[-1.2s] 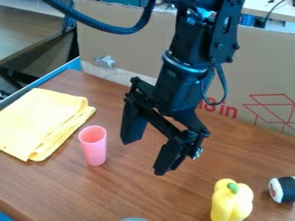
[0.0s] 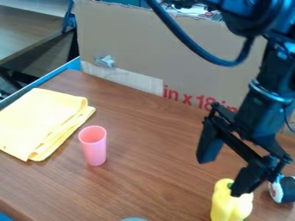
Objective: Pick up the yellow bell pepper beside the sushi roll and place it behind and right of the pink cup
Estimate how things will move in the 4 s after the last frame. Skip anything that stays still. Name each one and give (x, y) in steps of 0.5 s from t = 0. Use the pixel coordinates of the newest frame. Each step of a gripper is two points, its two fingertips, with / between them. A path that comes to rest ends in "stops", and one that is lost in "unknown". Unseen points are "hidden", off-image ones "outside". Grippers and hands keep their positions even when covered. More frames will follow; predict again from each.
yellow bell pepper: (231, 203) (231, 203) (231, 203) (219, 176) (197, 133) (143, 104) (130, 119) stops
black robot gripper: (204, 161)/(236, 194) (214, 176)/(238, 202) (218, 190)/(231, 204) (205, 166)/(213, 173) (182, 120)/(189, 124) (130, 94)/(138, 96) (118, 109)/(127, 111) (116, 107)/(129, 110) (101, 98)/(127, 104)

